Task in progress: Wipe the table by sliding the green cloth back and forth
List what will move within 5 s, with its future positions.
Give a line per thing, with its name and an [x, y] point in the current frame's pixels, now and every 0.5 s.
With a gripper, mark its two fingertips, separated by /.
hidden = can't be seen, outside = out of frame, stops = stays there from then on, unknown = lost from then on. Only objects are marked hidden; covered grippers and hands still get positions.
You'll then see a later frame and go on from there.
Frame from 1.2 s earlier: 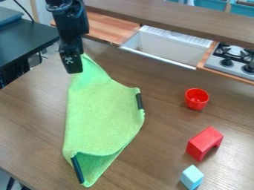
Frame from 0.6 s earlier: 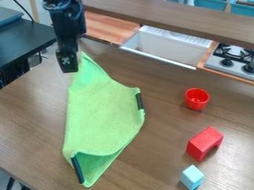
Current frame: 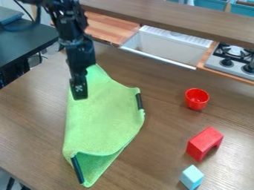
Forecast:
green cloth: [99, 119] [99, 119] [99, 118] [85, 116] [62, 113] [49, 113] [52, 114] [73, 117] [100, 117] [115, 113] [99, 117]
black robot gripper: [81, 99]/[81, 96] [91, 113]/[92, 110] [94, 119]/[95, 116] [80, 117]/[81, 114] [56, 113]/[57, 111] [42, 115]/[43, 112] [46, 116]/[47, 114] [69, 119]/[70, 116] [97, 117]/[98, 114] [112, 113]/[112, 111] [93, 119]/[94, 116]

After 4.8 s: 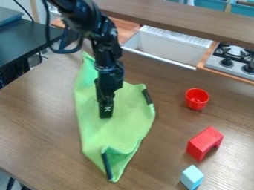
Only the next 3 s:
green cloth: [111, 115] [82, 118] [62, 118] [53, 116] [54, 118] [89, 117] [110, 116]
black robot gripper: [106, 118]/[106, 115] [76, 120]/[77, 117] [54, 119]/[55, 116] [44, 118]/[45, 115] [48, 121]/[49, 119] [83, 119]/[84, 116] [105, 118]/[106, 115]

